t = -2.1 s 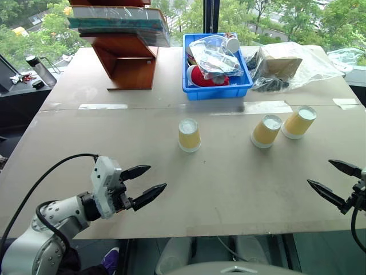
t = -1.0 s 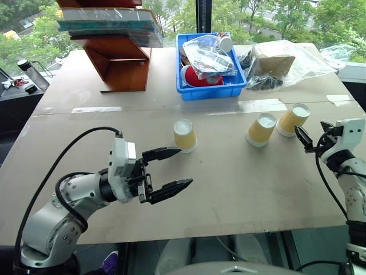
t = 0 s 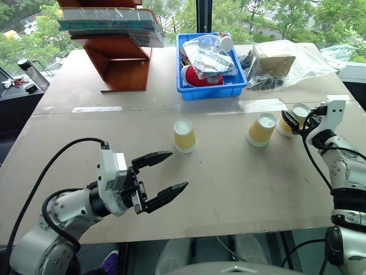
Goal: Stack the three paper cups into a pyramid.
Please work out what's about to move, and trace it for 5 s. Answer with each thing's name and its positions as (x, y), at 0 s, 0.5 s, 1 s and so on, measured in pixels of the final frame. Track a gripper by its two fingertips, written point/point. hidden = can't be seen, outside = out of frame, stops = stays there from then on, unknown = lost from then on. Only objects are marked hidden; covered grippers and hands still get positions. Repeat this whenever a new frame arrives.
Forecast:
yellow paper cup: (293, 120) (314, 115) (284, 152) (234, 154) (219, 149) (217, 150) stops
left gripper: (173, 152)/(188, 182) (171, 158)/(186, 187) (163, 165)/(175, 194) (156, 171)/(165, 202) (153, 170)/(163, 201) (151, 170)/(161, 201) (149, 170)/(159, 201) (150, 170)/(160, 200) (152, 173)/(162, 202) (152, 172)/(162, 201) (154, 170)/(163, 199)
right gripper: (281, 111)/(306, 109) (303, 108)/(325, 104) (274, 153)/(291, 135) (224, 158)/(240, 138) (210, 152)/(225, 132) (211, 152)/(224, 129) (212, 151)/(223, 125) (231, 138)/(244, 114) (247, 127)/(263, 113) (253, 122)/(271, 112) (253, 126)/(270, 115)

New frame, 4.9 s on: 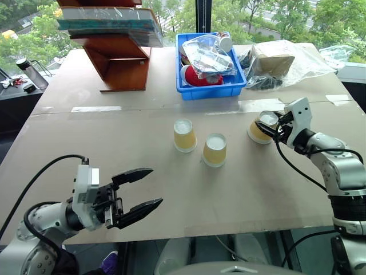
yellow paper cup: (262, 128) (258, 144) (251, 146) (242, 151) stops
left gripper: (154, 170)/(163, 199) (153, 170)/(162, 198) (154, 167)/(163, 196) (156, 169)/(164, 198) (156, 166)/(165, 193) (156, 161)/(166, 187) (160, 149)/(172, 169) (170, 131)/(185, 148) (179, 121)/(195, 137) (183, 117)/(198, 133) (182, 117)/(196, 132)
right gripper: (254, 121)/(271, 112) (249, 143)/(264, 126) (241, 140)/(258, 128) (229, 144)/(250, 133) (232, 151)/(253, 136) (237, 158)/(255, 139) (254, 166)/(267, 139) (260, 169)/(272, 134) (261, 174)/(273, 135) (269, 173)/(281, 134) (274, 171)/(287, 134)

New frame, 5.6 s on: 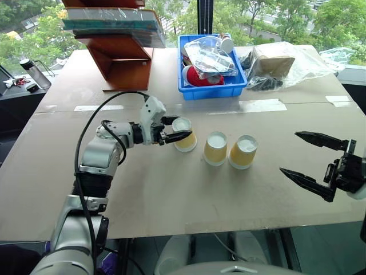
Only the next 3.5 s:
yellow paper cup: (184, 135) (206, 124) (232, 118) (240, 126) (239, 131) stops
left gripper: (180, 117)/(192, 132) (205, 103)/(216, 120) (233, 95)/(243, 115) (242, 103)/(253, 124) (242, 108)/(253, 131) (243, 111)/(252, 136) (242, 109)/(252, 136) (232, 85)/(239, 110)
right gripper: (279, 168)/(294, 133) (300, 159)/(315, 126) (321, 152)/(335, 118) (326, 162)/(335, 125) stops

